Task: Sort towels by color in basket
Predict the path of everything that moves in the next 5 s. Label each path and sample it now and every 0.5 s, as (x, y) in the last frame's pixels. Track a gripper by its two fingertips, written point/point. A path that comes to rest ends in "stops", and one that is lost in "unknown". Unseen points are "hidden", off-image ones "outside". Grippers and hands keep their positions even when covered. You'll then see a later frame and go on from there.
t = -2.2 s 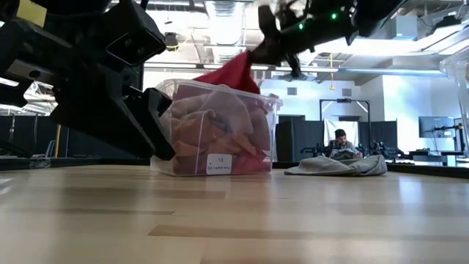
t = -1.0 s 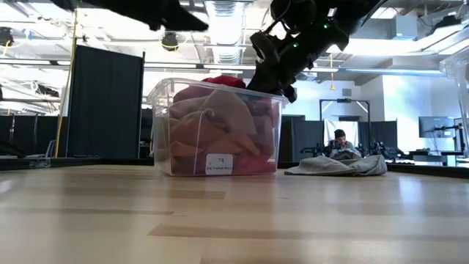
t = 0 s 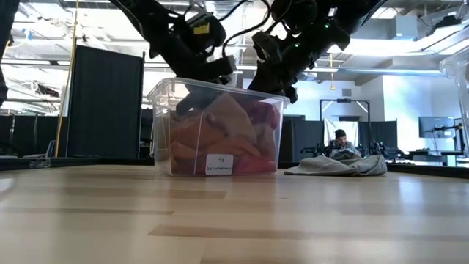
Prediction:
red towel: (240, 113) (236, 118) (230, 118) (226, 111) (226, 111) (226, 111) (225, 110) (223, 109) (219, 107) stops
gray towel: (339, 166) (339, 166) (339, 166) (339, 166) (339, 166) (339, 166) (333, 166) (328, 166) (333, 161) (334, 132) (348, 99)
clear plastic bin with white label: (218, 127) (210, 127) (201, 127) (195, 126) (195, 126) (195, 126) (192, 126) (188, 125) (182, 125) stops
robot's left gripper: (232, 117)/(228, 122) (225, 137)/(219, 141) (216, 134)/(211, 137) (218, 72)/(214, 73) (202, 26)/(195, 22) (187, 16)/(172, 9) (163, 56)/(141, 48) (135, 38)/(103, 28) (131, 42)/(99, 34) (153, 36)/(126, 32) (159, 32)/(132, 28)
robot's right gripper: (244, 103)/(245, 103) (249, 93)/(251, 96) (274, 51)/(280, 62) (301, 100)/(312, 105) (311, 142)/(324, 142) (328, 155)/(347, 151) (326, 179)/(347, 173) (327, 180)/(331, 179) (334, 169)/(334, 169) (335, 103)/(336, 103) (356, 27)/(356, 27)

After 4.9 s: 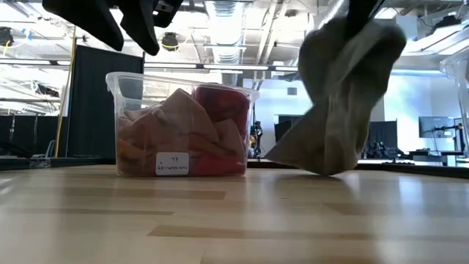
gray towel: (341, 98) (378, 102) (416, 106) (454, 110) (453, 108) (451, 106) (449, 107) (443, 106) (443, 91) (445, 61) (449, 47)
robot's left gripper: (159, 32)/(132, 28) (158, 33)/(132, 27) (168, 22)/(143, 14) outside outside (407, 35)/(443, 15) (413, 73)/(454, 59) (429, 66)/(436, 64) (435, 36)/(435, 36) outside outside
robot's right gripper: (349, 41)/(350, 41) outside outside outside outside outside outside outside outside outside outside

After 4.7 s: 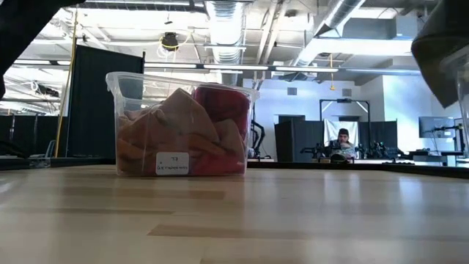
gray towel: (445, 47) (452, 48) (456, 50) (454, 51) (454, 52) (455, 53) (455, 54) (454, 56) (447, 54) (450, 50) hidden

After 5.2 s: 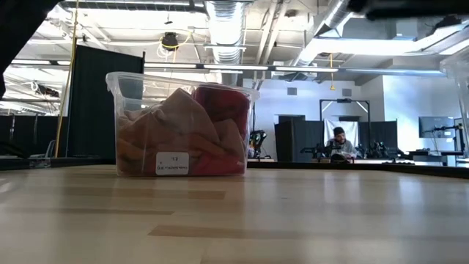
gray towel: hidden hidden hidden (462, 20) hidden hidden (466, 19) (455, 28) stops
clear plastic bin with green towels: (462, 103) (462, 103) (462, 103) (462, 103) (462, 103) (461, 105) (458, 109) stops
robot's left gripper: outside (366, 118)/(355, 116) (353, 130)/(335, 129) (348, 133)/(330, 132) (344, 135)/(329, 134) (340, 137)/(327, 136) (312, 136)/(297, 134) (306, 88)/(292, 79) (287, 13)/(270, 1) outside outside

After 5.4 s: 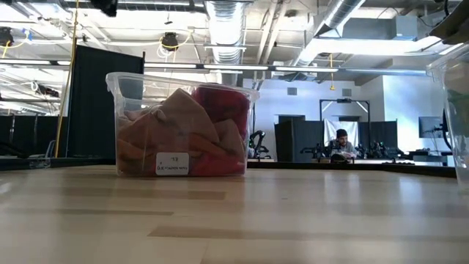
robot's left gripper: outside outside outside outside (114, 10)/outside (113, 22)/(88, 3) (112, 23)/(86, 5) (112, 27)/(86, 11) (112, 31)/(86, 15) (122, 37)/(104, 26) (119, 47)/(101, 36)
robot's right gripper: outside outside outside outside outside outside (418, 5)/(412, 8) (369, 48)/(368, 49) (368, 71)/(365, 73) (372, 72)/(369, 75) (370, 75)/(367, 77)

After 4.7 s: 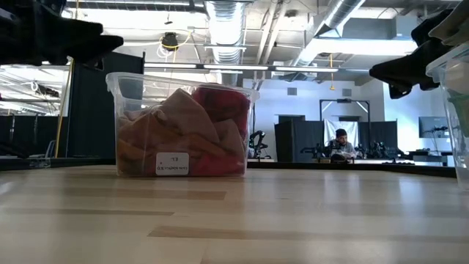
robot's left gripper: (123, 35)/(106, 25) (118, 56)/(99, 46) stops

